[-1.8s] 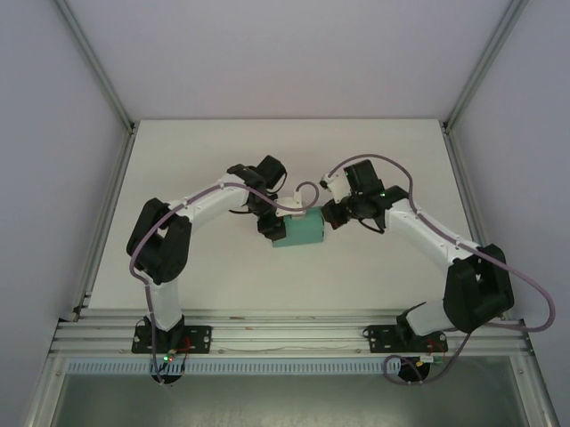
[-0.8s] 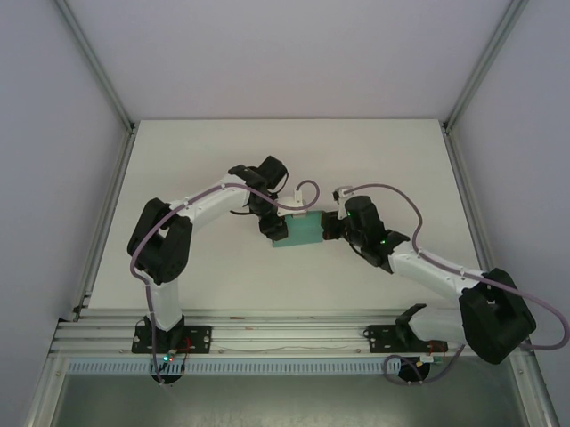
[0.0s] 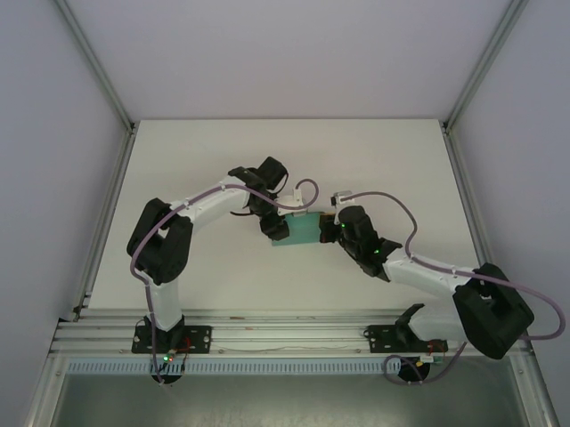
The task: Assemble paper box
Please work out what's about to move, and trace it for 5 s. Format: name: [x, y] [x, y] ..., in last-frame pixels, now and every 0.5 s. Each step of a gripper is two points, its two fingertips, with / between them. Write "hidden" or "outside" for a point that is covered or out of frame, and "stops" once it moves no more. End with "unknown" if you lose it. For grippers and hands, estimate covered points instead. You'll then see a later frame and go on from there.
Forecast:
robot's left gripper: [286, 221]/[288, 235] [283, 203]/[292, 231] [259, 207]/[275, 222] [270, 215]/[275, 219] [270, 217]/[270, 217] [271, 216]/[272, 216] [272, 220]/[272, 220] [271, 222]/[271, 222] [272, 220]/[272, 220] [273, 219]/[273, 219] [267, 220]/[275, 221]
robot's right gripper: [317, 217]/[317, 217] [316, 220]/[316, 220] [317, 220]/[318, 220] [316, 219]/[316, 219] [315, 221]/[315, 221] [315, 225]/[315, 225] [315, 225]/[315, 225] [313, 228]/[319, 226] [312, 229]/[330, 221] [314, 210]/[331, 206] [317, 215]/[326, 214]

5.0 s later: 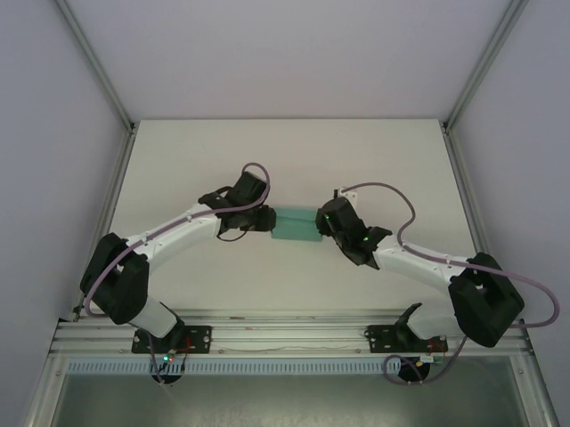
teal paper box: [297, 223] [297, 222] [296, 222] [295, 221] [295, 220] [294, 221] [294, 222] [294, 221] [295, 221] hidden [302, 208]
robot's left gripper: [267, 220]/[275, 221] [252, 209]/[274, 210] [263, 212]/[277, 211] [274, 215]/[274, 215] [274, 214]/[274, 214] [258, 209]/[282, 209] [243, 188]/[273, 188] [213, 205]/[245, 203] [206, 211]/[238, 208] [205, 212]/[237, 209] [203, 216]/[235, 212]
robot's right gripper: [317, 215]/[326, 214] [316, 214]/[323, 213] [315, 211]/[321, 211] [316, 213]/[316, 213] [316, 213]/[317, 213] [313, 215]/[326, 212] [293, 215]/[318, 194] [291, 230]/[295, 201] [295, 233]/[296, 214] [299, 218]/[300, 204] [299, 230]/[300, 202]

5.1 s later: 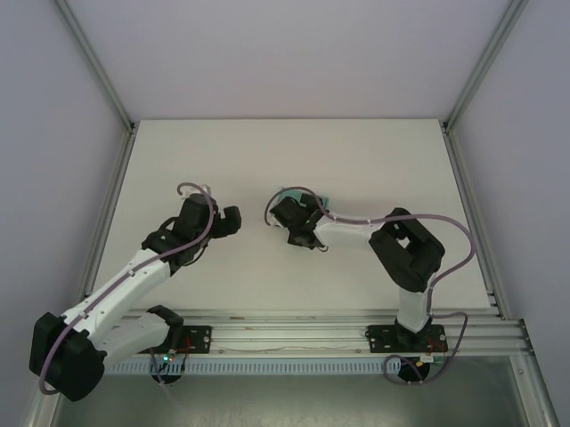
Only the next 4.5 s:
robot's left gripper: [204, 217]/[235, 213] [227, 223]/[255, 219] [199, 205]/[230, 198] [271, 220]/[294, 216] [287, 216]/[307, 210] [288, 214]/[302, 208] [297, 207]/[300, 204] [296, 207]/[302, 204] [280, 204]/[306, 195] [149, 204]/[180, 189]
robot's right gripper: [298, 233]/[300, 203] [298, 239]/[304, 208] [346, 183]/[376, 170] [308, 181]/[327, 171] [299, 194]/[313, 188] [300, 193]/[307, 189] [303, 187]/[309, 184] [303, 186]/[312, 182] [302, 172]/[326, 162] [370, 198]/[402, 196]

